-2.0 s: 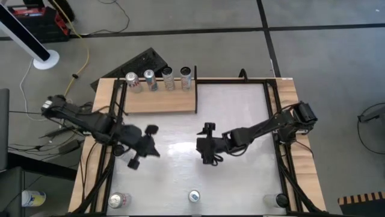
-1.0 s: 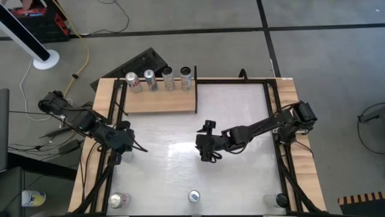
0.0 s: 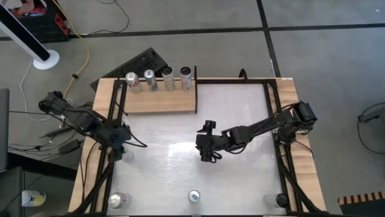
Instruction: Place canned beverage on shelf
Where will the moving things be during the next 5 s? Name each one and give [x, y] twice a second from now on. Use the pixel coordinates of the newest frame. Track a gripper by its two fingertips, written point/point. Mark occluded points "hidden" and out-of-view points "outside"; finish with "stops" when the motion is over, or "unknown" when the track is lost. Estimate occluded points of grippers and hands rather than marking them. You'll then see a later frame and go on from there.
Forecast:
silver can with black lid: [124, 153] [124, 153] [124, 153] [124, 153] [124, 153] [131, 146] [150, 120] [168, 97] stops
robot's left gripper: [125, 141]/[126, 153] [123, 144]/[123, 156] [122, 145]/[123, 157] [118, 145]/[118, 157] [120, 146]/[119, 157] [127, 141]/[126, 151] [146, 112]/[145, 122] [167, 89]/[164, 98] [167, 89]/[164, 98] [167, 89]/[164, 99] [162, 87]/[159, 98]

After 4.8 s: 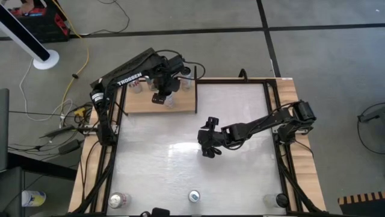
silver can with black lid: [168, 97] [168, 96] [170, 96] [173, 96] [176, 95] [179, 94] [181, 93] stops
robot's left gripper: [165, 88]/[163, 98] [159, 88]/[157, 98] [159, 93]/[158, 95] [163, 92]/[163, 93] [169, 91]/[169, 91] [174, 91]/[174, 91] [176, 90]/[176, 90] [177, 91]/[177, 91] [170, 97]/[170, 97] [173, 99]/[173, 99] [175, 96]/[175, 96]

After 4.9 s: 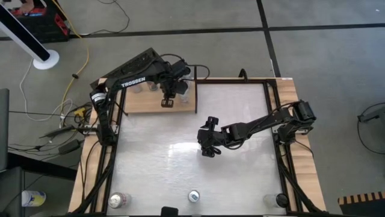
robot's left gripper: [174, 97]/[174, 97] [177, 95]/[177, 95] [178, 97]/[178, 97] [178, 96]/[178, 96] [178, 97]/[178, 97] [170, 102]/[170, 102] [150, 121]/[150, 121] [161, 130]/[161, 130] [166, 136]/[166, 136] [169, 138]/[169, 138] [170, 138]/[170, 138]
robot's right gripper: [198, 142]/[201, 128] [198, 142]/[200, 128] [198, 142]/[200, 128] [198, 142]/[200, 128] [198, 142]/[200, 128] [198, 142]/[200, 128] [197, 142]/[199, 128] [209, 153]/[210, 138] [242, 179]/[252, 167] [257, 193]/[272, 185] [272, 205]/[289, 199]

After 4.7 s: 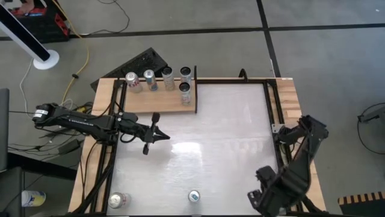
silver can with black lid: hidden hidden [276, 201] [276, 201] [276, 201] hidden hidden hidden [227, 127] hidden hidden
robot's right gripper: [262, 199]/[279, 193] [275, 203]/[291, 197] [276, 204]/[292, 197] [276, 206]/[291, 199] [276, 206]/[290, 198] [276, 202]/[287, 195] [261, 183]/[271, 175] [236, 149]/[242, 140] [232, 129]/[238, 120] [230, 130]/[236, 120] [227, 133]/[232, 122]

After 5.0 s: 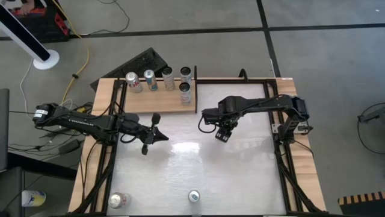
silver can with black lid: hidden hidden hidden [223, 132] [223, 132] [223, 132] [223, 132] [223, 132] [223, 132] [217, 133] [201, 136]
robot's left gripper: [169, 139]/[169, 139] [169, 139]/[169, 139] [169, 139]/[169, 139] [168, 139]/[168, 139] [168, 140]/[168, 140] [168, 140]/[168, 140] [167, 140]/[167, 140] [169, 139]/[169, 139] [171, 137]/[171, 137] [178, 140]/[178, 140] [181, 137]/[181, 137]
robot's right gripper: [227, 133]/[232, 122] [226, 135]/[232, 123] [224, 135]/[230, 123] [229, 127]/[237, 115] [244, 128]/[256, 121] [241, 134]/[250, 128] [237, 134]/[243, 131] [234, 131]/[235, 131] [231, 130]/[231, 130] [222, 133]/[222, 133] [205, 133]/[205, 133]

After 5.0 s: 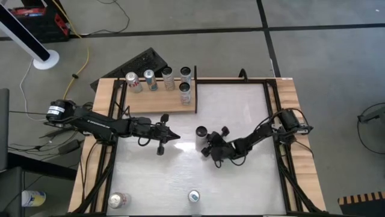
silver can with black lid: [201, 136] [196, 138] [194, 139] stops
robot's left gripper: [181, 137]/[181, 137] [180, 137]/[180, 140] [182, 133]/[181, 145] [187, 134]/[185, 149] [192, 134]/[191, 149] [192, 132]/[191, 146] [191, 131]/[191, 145] [190, 129]/[191, 143] stops
robot's right gripper: [205, 133]/[205, 133] [198, 133]/[198, 133] [200, 132]/[200, 132] [200, 132]/[200, 132] [201, 132]/[202, 132] [199, 146]/[199, 145] [205, 142]/[205, 142] [203, 134]/[203, 134] [196, 147]/[196, 147] [201, 139]/[201, 139] [195, 149]/[195, 149]

